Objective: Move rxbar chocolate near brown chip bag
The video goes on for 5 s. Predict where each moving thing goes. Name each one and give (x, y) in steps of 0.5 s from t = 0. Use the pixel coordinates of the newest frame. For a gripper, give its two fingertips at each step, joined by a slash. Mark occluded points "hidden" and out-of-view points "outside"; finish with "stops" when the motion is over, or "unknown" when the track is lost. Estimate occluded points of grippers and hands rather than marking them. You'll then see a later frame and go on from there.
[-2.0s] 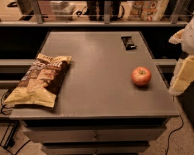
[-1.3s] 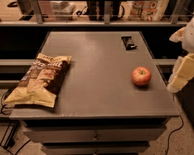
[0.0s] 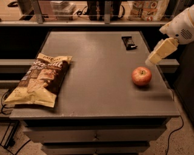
robot gripper with yellow fingers: (148, 64)/(160, 30) (143, 61)/(157, 29) (129, 52)/(146, 26) (119, 46)/(136, 25) (116, 46)/(133, 26) (113, 47)/(130, 28) (110, 49)/(127, 33) (112, 48)/(129, 33) (114, 46)/(131, 33) (116, 47)/(130, 36) (119, 45)/(129, 38)

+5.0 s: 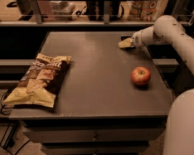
robot gripper with yellow fingers: (119, 45)/(129, 38) (123, 44)/(128, 40) (124, 44)/(128, 41) (123, 44)/(128, 41) (123, 44)/(128, 41) (123, 44)/(128, 41) (123, 44)/(128, 41) (123, 44)/(128, 41) (121, 45)/(128, 39) (117, 45)/(129, 36) (113, 46)/(129, 34)

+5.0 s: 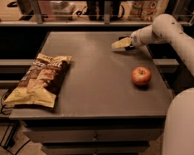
robot gripper with yellow fingers: (113, 46)/(129, 34) (115, 46)/(129, 36) (118, 46)/(129, 38) (123, 44)/(128, 40) (124, 43)/(128, 40) (124, 43)/(128, 40) (124, 43)/(128, 40) (124, 43)/(128, 40) (124, 43)/(128, 40) (122, 44)/(128, 40) (118, 45)/(128, 37)

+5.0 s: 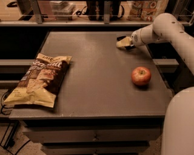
black rxbar chocolate bar: (126, 43) (126, 43) (126, 43) (126, 43) (126, 43) (125, 43) (121, 43) (116, 42) (109, 43) (102, 46) (94, 51)
robot gripper with yellow fingers: (118, 45)/(128, 37) (114, 46)/(129, 35) (113, 45)/(130, 33) (114, 46)/(130, 34) (115, 46)/(129, 36) (120, 45)/(126, 39) (119, 44)/(122, 41) (115, 43)/(118, 39) (108, 45)/(111, 41) (102, 48)/(105, 43) (95, 53)/(97, 49)

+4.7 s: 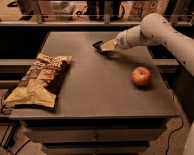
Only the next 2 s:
black rxbar chocolate bar: (101, 47) (91, 54) (82, 60) (75, 66) (67, 72)
brown chip bag: (41, 80) (41, 80) (40, 81) (39, 82) (37, 82)
robot gripper with yellow fingers: (101, 48)/(104, 44) (91, 55)/(94, 51) (83, 62)/(85, 57) (75, 68)/(78, 63) (67, 74)/(70, 69)

